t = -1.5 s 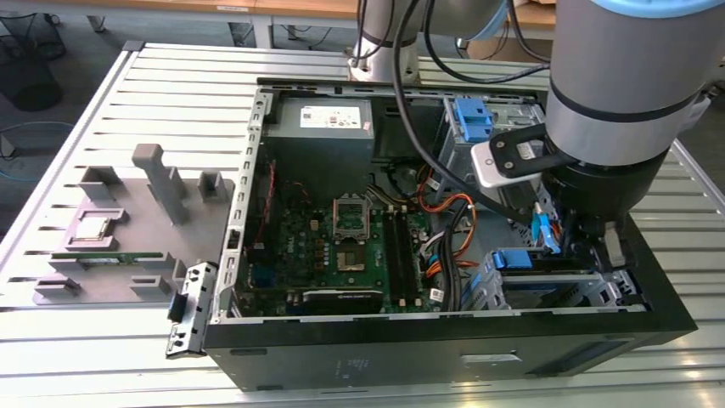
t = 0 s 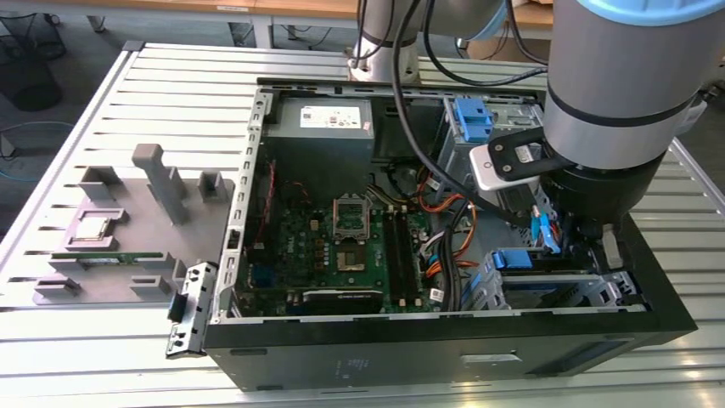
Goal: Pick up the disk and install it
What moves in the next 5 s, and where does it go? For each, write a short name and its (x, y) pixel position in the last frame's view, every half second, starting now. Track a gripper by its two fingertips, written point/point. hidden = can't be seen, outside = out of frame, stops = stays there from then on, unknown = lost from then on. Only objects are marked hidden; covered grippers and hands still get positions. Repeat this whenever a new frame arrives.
gripper: (574, 246)/(577, 251) (573, 244)/(577, 253) (572, 240)/(580, 256) (577, 234)/(585, 251) (582, 229)/(590, 246) (585, 224)/(594, 242) (588, 221)/(597, 239) (584, 222)/(593, 240) (568, 226)/(576, 244) (552, 229)/(559, 246) (537, 231)/(544, 248)

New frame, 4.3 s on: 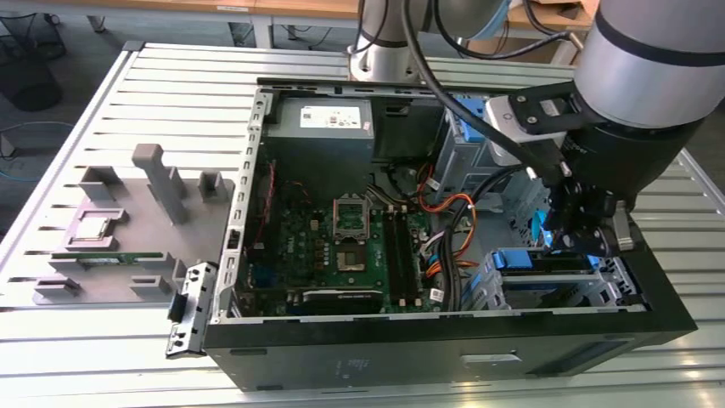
gripper: (558, 228)/(566, 245) (543, 230)/(550, 248) (537, 231)/(544, 248) (537, 231)/(544, 248) (545, 231)/(552, 248) (555, 231)/(562, 248) (567, 230)/(575, 248) (579, 230)/(587, 247) stops

